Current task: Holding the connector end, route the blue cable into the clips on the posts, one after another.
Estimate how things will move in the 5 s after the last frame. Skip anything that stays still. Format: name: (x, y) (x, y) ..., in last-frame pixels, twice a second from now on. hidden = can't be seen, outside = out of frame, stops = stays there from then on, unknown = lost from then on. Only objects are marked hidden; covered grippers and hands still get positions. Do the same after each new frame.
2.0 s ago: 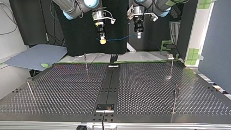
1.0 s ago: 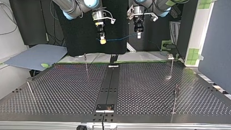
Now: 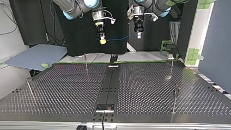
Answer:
blue cable: (127, 37) (127, 37) (127, 37) (127, 37) (127, 37) (127, 36) (127, 35) (127, 34) (128, 34) (129, 36) (132, 39)
robot's left gripper: (139, 37) (139, 37) (139, 37) (139, 37) (139, 37) (139, 37) (139, 35) (139, 35) (139, 35) (140, 35) (144, 38)
robot's right gripper: (103, 41) (103, 41) (103, 41) (103, 41) (103, 41) (103, 41) (103, 41) (104, 39) (104, 37) (107, 41) (108, 45)

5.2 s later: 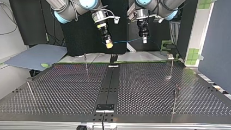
blue cable: (133, 40) (138, 49) (144, 55) (150, 60) (155, 64) (159, 69) (163, 75) (165, 78) (166, 81) (168, 82) (169, 82)
robot's left gripper: (145, 42) (149, 53) (161, 63) (171, 65) (175, 70) (179, 74) (183, 81) (190, 85) (185, 89) (188, 89) (188, 91)
robot's right gripper: (110, 45) (111, 49) (114, 55) (118, 59) (124, 62) (131, 65) (132, 74) (130, 76) (131, 77) (136, 79) (139, 82)

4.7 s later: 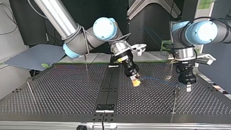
blue cable: (169, 82) (169, 83) (169, 82) (168, 84) (168, 89) (167, 90) (167, 90) (166, 90) stops
robot's left gripper: (189, 90) (188, 91) (188, 93) (189, 97) (190, 100) (189, 100) (188, 102) (187, 99) (186, 97) (188, 94) (187, 89)
robot's right gripper: (137, 81) (138, 82) (136, 82) (133, 84) (131, 87) (129, 90) (127, 94) (127, 93) stops

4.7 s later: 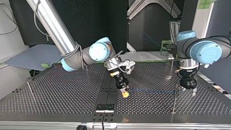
robot's left gripper: (189, 92) (182, 83) (177, 72) (177, 69) (175, 71) (177, 78) (181, 79) (179, 79) (179, 79) (172, 80) (165, 87)

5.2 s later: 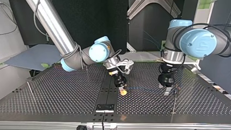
blue cable: (165, 91) (165, 91) (165, 93) (165, 94) (165, 95) (165, 95) (164, 92) (163, 89) (162, 86) (161, 83) (159, 83)
robot's left gripper: (164, 90) (163, 94) (162, 98) (162, 98) (164, 100) (164, 101) (162, 97) (151, 90) (138, 79) (131, 68) (126, 62)
robot's right gripper: (125, 90) (125, 90) (125, 90) (125, 89) (125, 89) (125, 89) (124, 87) (117, 79) (115, 71) (112, 67) (108, 61)

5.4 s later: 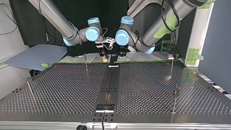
blue cable: (158, 82) (156, 80) (153, 78) (152, 75) (149, 77) (148, 76) (146, 74) (146, 72) stops
robot's left gripper: (121, 58) (119, 54) (114, 52) (112, 47) (110, 47) (105, 48) (102, 48) (99, 46) (95, 48) (95, 50) (95, 51)
robot's right gripper: (106, 58) (99, 54) (94, 49) (91, 42) (86, 39) (81, 43) (76, 43) (71, 44) (74, 46) (74, 47) (72, 46)

